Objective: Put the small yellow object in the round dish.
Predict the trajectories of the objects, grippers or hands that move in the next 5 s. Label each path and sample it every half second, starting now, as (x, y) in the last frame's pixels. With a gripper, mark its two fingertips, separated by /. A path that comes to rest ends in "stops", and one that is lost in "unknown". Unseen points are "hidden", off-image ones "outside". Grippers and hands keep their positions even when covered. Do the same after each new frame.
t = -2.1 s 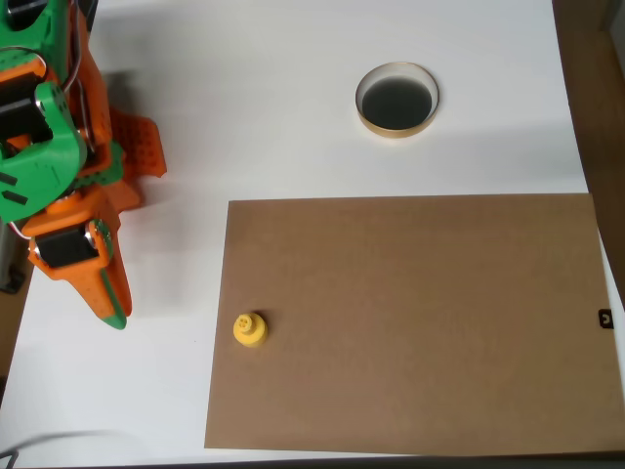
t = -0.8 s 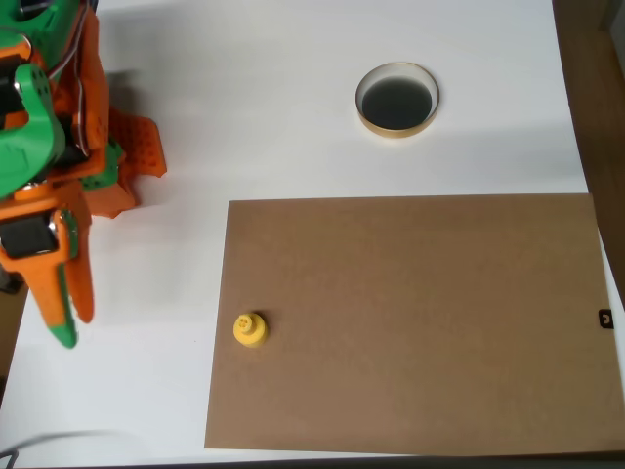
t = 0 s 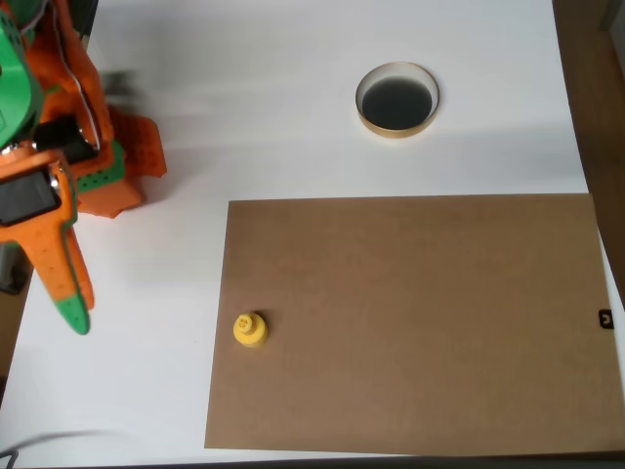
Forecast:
small yellow peg: (250, 329) (250, 329) (250, 329) (250, 329) (250, 329) (250, 329) (250, 329) hidden (261, 311) (291, 241) (310, 172)
gripper: (91, 316)/(88, 336) (152, 314)/(173, 343) (198, 302)/(231, 332) (221, 300)/(258, 332) (234, 306)/(273, 337) (240, 314)/(275, 344) (240, 322)/(263, 344) (242, 325)/(256, 339) (252, 314)/(267, 326) (284, 244)/(304, 248) (299, 182)/(319, 178)

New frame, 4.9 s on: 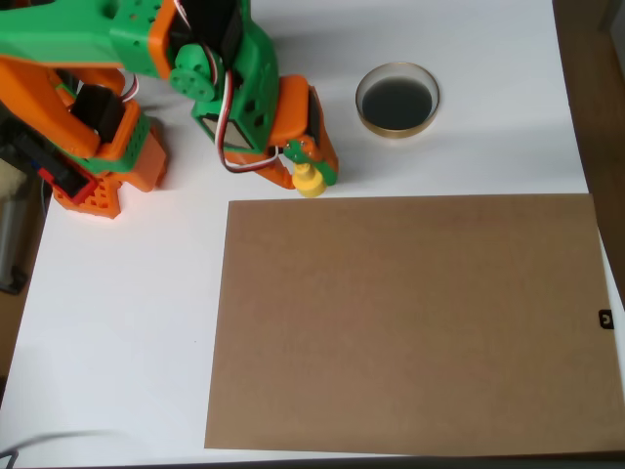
small yellow peg: (309, 180) (316, 140) (355, 90) (383, 90) (386, 72) (391, 83) (396, 94) (401, 104) stops
gripper: (300, 189)/(320, 186) (306, 154)/(326, 147) (345, 106)/(363, 97) (373, 102)/(391, 94) (376, 85)/(394, 77) (379, 90)/(396, 82) (388, 107)/(405, 100) (392, 98)/(433, 80) (398, 118)/(447, 103) (358, 165)/(413, 154) (294, 257)/(346, 269)

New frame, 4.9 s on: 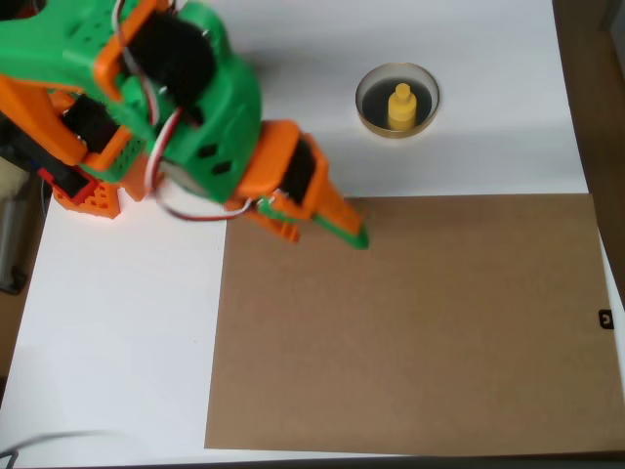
gripper: (306, 237)/(359, 243) (240, 332)/(277, 368) (195, 351)/(218, 396) (192, 324)/(211, 362) (182, 312)/(196, 346) (172, 313)/(180, 348) (170, 312)/(178, 341) (170, 311)/(171, 313) (151, 319)/(151, 319) stops

